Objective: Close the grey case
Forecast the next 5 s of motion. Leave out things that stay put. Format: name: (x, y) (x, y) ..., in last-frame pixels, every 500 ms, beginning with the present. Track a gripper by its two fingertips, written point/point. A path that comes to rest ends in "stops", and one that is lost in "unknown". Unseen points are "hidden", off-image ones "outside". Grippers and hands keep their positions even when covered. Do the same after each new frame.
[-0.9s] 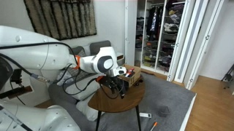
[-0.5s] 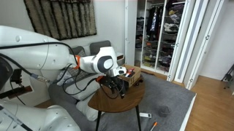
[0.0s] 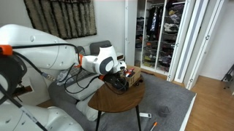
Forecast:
gripper: (123, 88)/(114, 84) (123, 83)/(114, 80) (124, 82)/(115, 79) (124, 80)/(118, 78) (122, 79)/(121, 79) (122, 78)/(122, 78) stops

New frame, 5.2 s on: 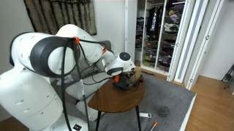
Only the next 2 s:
gripper: (122, 79)/(122, 79) (122, 79)/(122, 79) (120, 83)/(120, 83) (120, 88)/(118, 88) (123, 86)/(116, 84)

